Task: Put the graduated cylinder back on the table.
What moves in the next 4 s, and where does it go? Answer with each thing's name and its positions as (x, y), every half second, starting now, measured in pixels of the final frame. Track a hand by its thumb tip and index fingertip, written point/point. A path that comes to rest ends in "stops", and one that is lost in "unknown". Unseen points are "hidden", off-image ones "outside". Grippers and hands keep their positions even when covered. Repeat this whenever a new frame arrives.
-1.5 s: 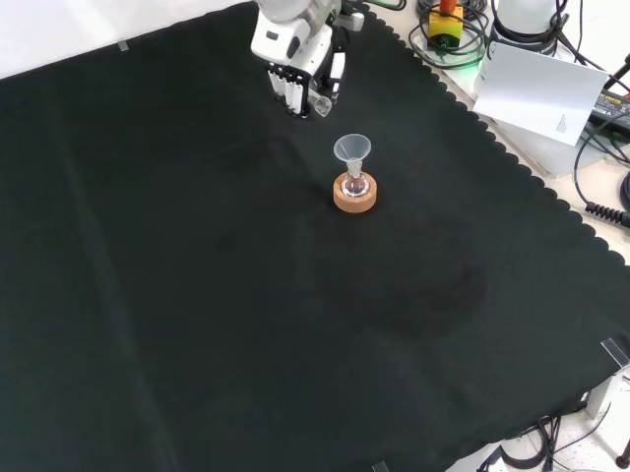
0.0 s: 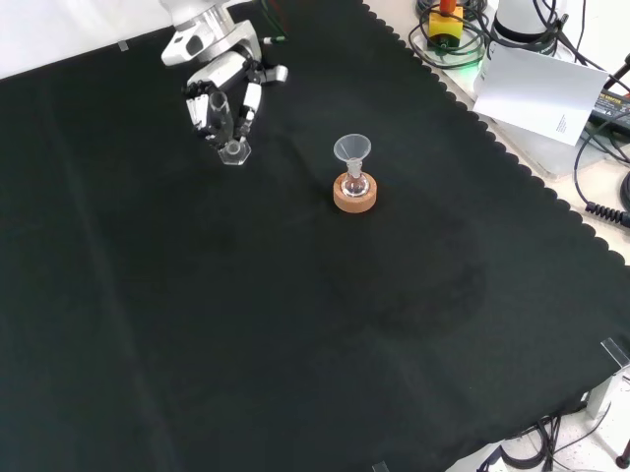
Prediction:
clear graduated cylinder: (226, 128) (212, 140) (206, 148) (207, 153) stops
white and black robot hand: (238, 135)/(220, 142) (223, 151)/(207, 156) (217, 161)/(201, 167) (220, 166)/(202, 172) (223, 165)/(202, 172) (226, 159)/(198, 168) (231, 154)/(191, 165) (233, 137)/(175, 145) (237, 97)/(174, 99)

